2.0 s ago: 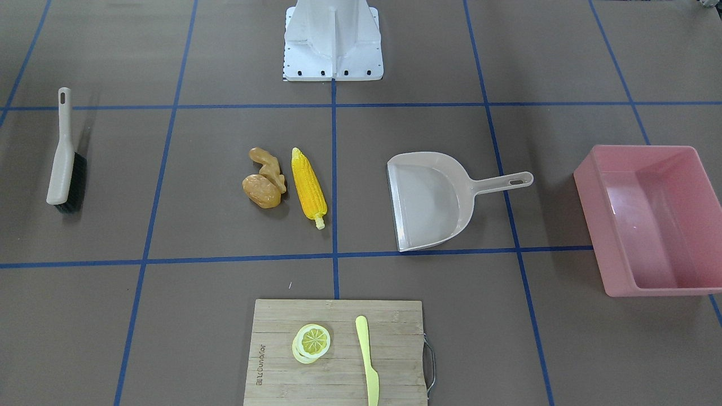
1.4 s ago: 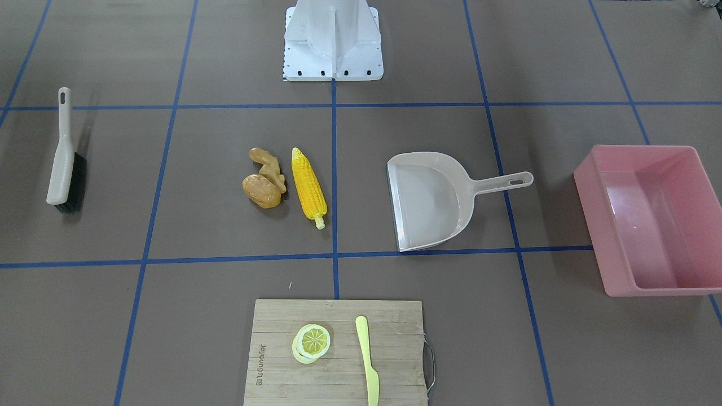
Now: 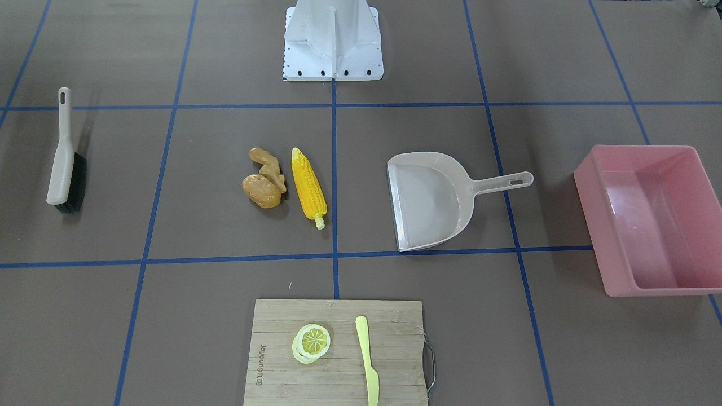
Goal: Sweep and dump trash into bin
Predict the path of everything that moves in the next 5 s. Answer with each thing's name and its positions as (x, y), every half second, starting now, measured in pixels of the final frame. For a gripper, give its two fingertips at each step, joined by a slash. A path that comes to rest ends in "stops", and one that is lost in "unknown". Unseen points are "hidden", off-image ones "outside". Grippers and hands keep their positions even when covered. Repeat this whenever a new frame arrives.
white brush with black bristles: (65, 165) (65, 165) (65, 165) (65, 165) (65, 165) (65, 165) (65, 165) (65, 165) (65, 165) (65, 165) (53, 173)
robot's left gripper: outside outside outside (696, 164)/(647, 149) (610, 140)/(567, 115) (554, 135)/(521, 106) (526, 180)/(503, 148) (514, 187)/(496, 154) (520, 196)/(505, 162) (519, 212)/(504, 177) (516, 212)/(503, 181)
robot's right gripper: outside outside outside outside (49, 100)/(10, 100) (74, 99)/(35, 100) (81, 108)/(43, 109) (82, 115)/(53, 116) (86, 119)/(61, 120) (84, 121)/(68, 121) (87, 124)/(76, 125)

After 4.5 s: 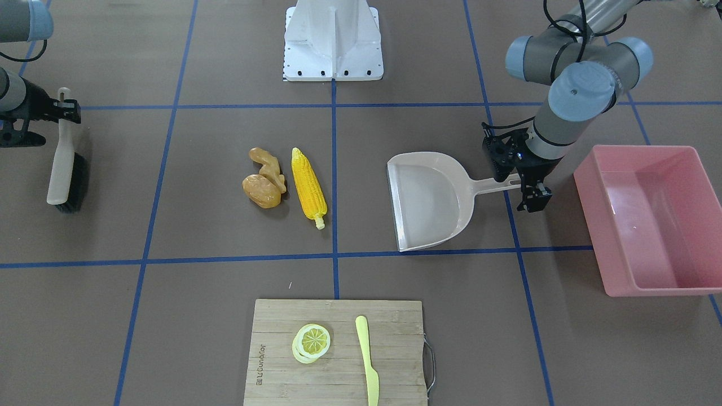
white brush with black bristles: (65, 165) (53, 173) (41, 180) (29, 184) (22, 177) (26, 169) (50, 157) (74, 146) (112, 142) (155, 145) (184, 156)
white dustpan: (438, 198) (437, 200) (437, 202) (431, 201) (409, 195) (390, 188) (377, 181) (365, 174) stops
robot's left gripper: (519, 212)/(504, 177) (516, 212)/(503, 181) (505, 193)/(505, 192) (508, 191)/(508, 190) (494, 185)/(493, 185) (450, 174)/(450, 173) (430, 168)/(430, 167) (426, 164)/(426, 164) stops
robot's right gripper: (84, 121)/(68, 121) (87, 124)/(76, 125) (76, 131)/(64, 132) (57, 140)/(46, 140) (40, 136)/(30, 137) (61, 118)/(52, 120) (74, 101)/(66, 104) (91, 92)/(84, 97) (124, 85)/(117, 90) (168, 94)/(160, 98) (203, 104)/(194, 106)

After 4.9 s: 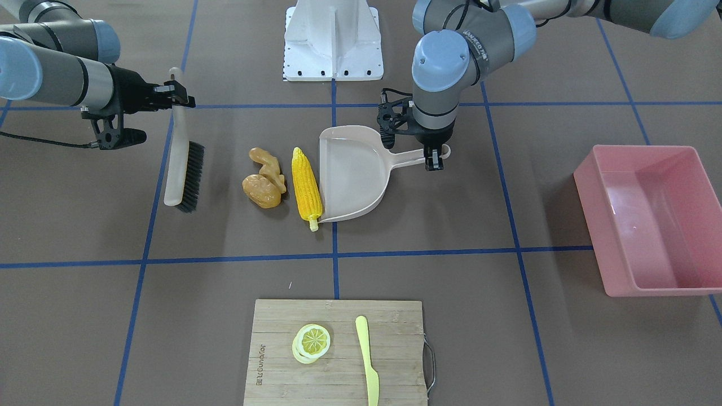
white brush with black bristles: (182, 156) (197, 156) (212, 157) (232, 157) (257, 157) (282, 157) (301, 155) (315, 152) (326, 151) (296, 169) (267, 187)
white dustpan: (360, 171) (360, 173) (360, 174) (360, 175) (360, 175) (360, 175) (360, 175) (361, 176) (363, 176) (367, 180) (371, 183)
yellow corn cob: (306, 188) (306, 188) (306, 188) (309, 188) (316, 186) (323, 185) (333, 185) (345, 188) (355, 191) (356, 194) (357, 197)
tan ginger root: (269, 169) (269, 169) (269, 169) (277, 168) (292, 165) (308, 161) (323, 160) (338, 159) (352, 159) (352, 164) (352, 168)
brown potato: (262, 191) (262, 191) (262, 191) (268, 195) (280, 202) (291, 210) (299, 213) (304, 213) stops
robot's right gripper: (196, 103)/(188, 106) (224, 120)/(216, 123) (221, 113)/(214, 118) (231, 108)/(224, 112) (255, 108)/(248, 113) (285, 113)/(277, 118) (313, 113)/(306, 117) (335, 107)/(327, 111) (334, 100)/(326, 104) (308, 99)/(300, 103) (274, 125)/(266, 128)

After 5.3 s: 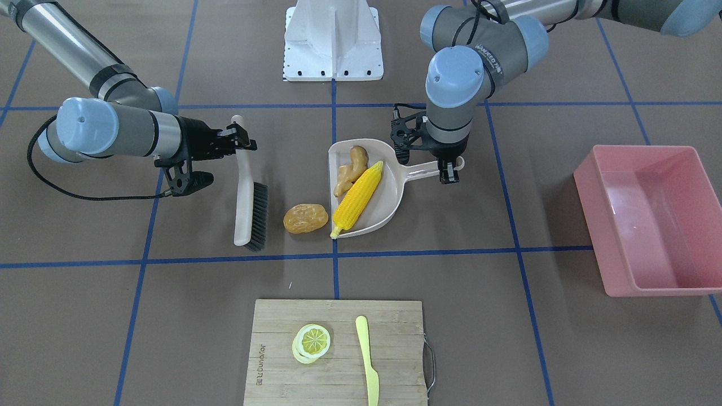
white brush with black bristles: (248, 198) (252, 209) (268, 200) (286, 189) (304, 179) (317, 171) (309, 180) (301, 189) (293, 198) (284, 202) (295, 201)
white dustpan: (373, 185) (375, 189) (374, 192) (373, 194) (373, 196) (372, 199) (373, 203) (373, 207) (374, 211) stops
yellow corn cob: (358, 198) (360, 203) (358, 206) (360, 209) (363, 213) (361, 217) (363, 222) (364, 227) (366, 231) (369, 233) (371, 235)
tan ginger root: (352, 170) (353, 174) (352, 177) (353, 179) (355, 181) (354, 184) (354, 190) (354, 195) (354, 200) stops
brown potato: (306, 219) (306, 219) (310, 216) (321, 208) (334, 198) (340, 202) (335, 211) (330, 220) (325, 228) (324, 230) (330, 230)
robot's left gripper: (440, 177)/(439, 176) (442, 181)/(441, 180) (439, 186)/(439, 185) (440, 187)/(440, 186) (440, 187)/(440, 187) (437, 189)/(437, 189) (436, 192)/(435, 192) (436, 196)/(436, 195) (439, 198)/(438, 197) stops
robot's right gripper: (258, 146)/(250, 150) (257, 158)/(249, 163) (272, 154)/(265, 159) (289, 143)/(282, 148) (309, 131)/(301, 135) (326, 124)/(318, 128) (329, 122)/(321, 125) (315, 140)/(306, 143) (309, 149)/(300, 151) (303, 152)/(294, 154) (301, 154)/(292, 157)

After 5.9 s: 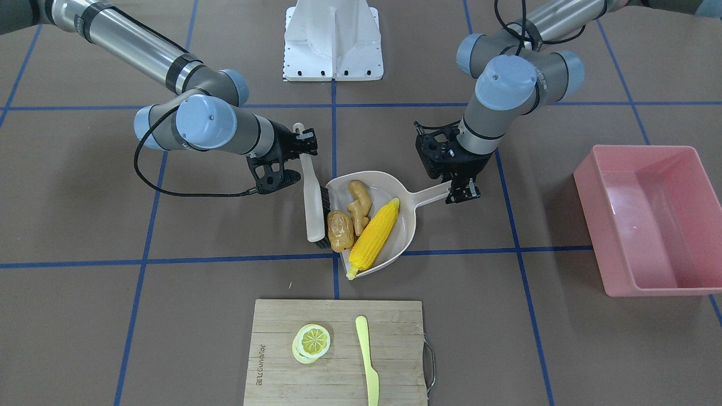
white brush with black bristles: (315, 200) (320, 189) (325, 179) (331, 169) (319, 170) (307, 170) (295, 174) (264, 197) (228, 221) (232, 225) (237, 229)
brown potato: (340, 231) (341, 233) (343, 234) (344, 236) (327, 239) (309, 242) (287, 246) (274, 249) stops
robot's left gripper: (443, 201)/(443, 200) (443, 202)/(442, 202) (441, 203)/(441, 202) (442, 204)/(441, 203) (442, 204)/(442, 203) (440, 204)/(440, 203) (441, 203)/(441, 203) (439, 201)/(439, 200) (431, 191)/(431, 190) stops
robot's right gripper: (318, 152)/(308, 156) (331, 146)/(322, 150) (336, 131)/(327, 135) (334, 124)/(325, 127) (328, 122)/(318, 125) (312, 118)/(302, 121) (303, 125)/(293, 128) (281, 142)/(270, 145) (238, 168)/(228, 172) (231, 171)/(222, 174) (238, 179)/(228, 183)

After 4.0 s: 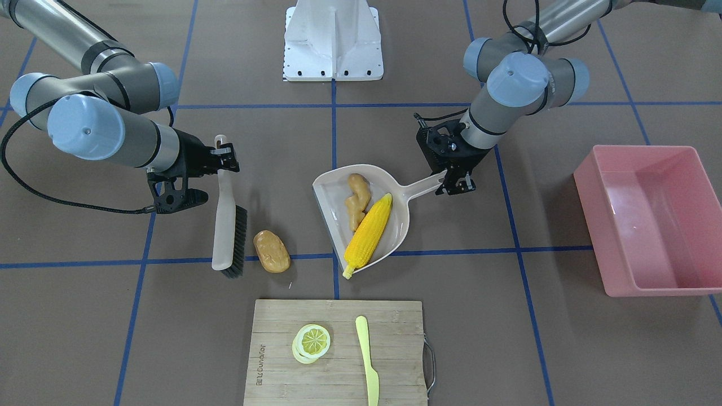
white brush with black bristles: (228, 221) (232, 225) (236, 229) (240, 232) (251, 227) (264, 218) (281, 204) (297, 197) (305, 196) (298, 204) (294, 207)
white dustpan: (371, 211) (372, 213) (373, 215) (375, 217) (366, 223) (358, 227) stops
yellow corn cob: (368, 235) (370, 236) (372, 238) (373, 239) (364, 245) (357, 250) stops
tan ginger root: (358, 200) (359, 202) (361, 203) (362, 205) (352, 211) (344, 216) stops
brown potato: (271, 251) (271, 251) (271, 251) (271, 251) (282, 245) (294, 240) (309, 235) (330, 229) (341, 227) stops
robot's left gripper: (432, 191)/(431, 191) (429, 188)/(428, 188) (431, 190)/(431, 189) (435, 194)/(435, 194) (432, 196)/(431, 195) (417, 203)/(417, 203) (415, 204)/(415, 203) (416, 203)/(416, 202) stops
robot's right gripper: (240, 168)/(229, 171) (232, 170)/(222, 173) (237, 178)/(228, 182) (242, 183)/(232, 187) (246, 182)/(237, 187) (263, 170)/(253, 174) (286, 155)/(276, 160) (305, 147)/(296, 151) (305, 149)/(295, 153) (300, 157)/(289, 161) (299, 161)/(288, 165)

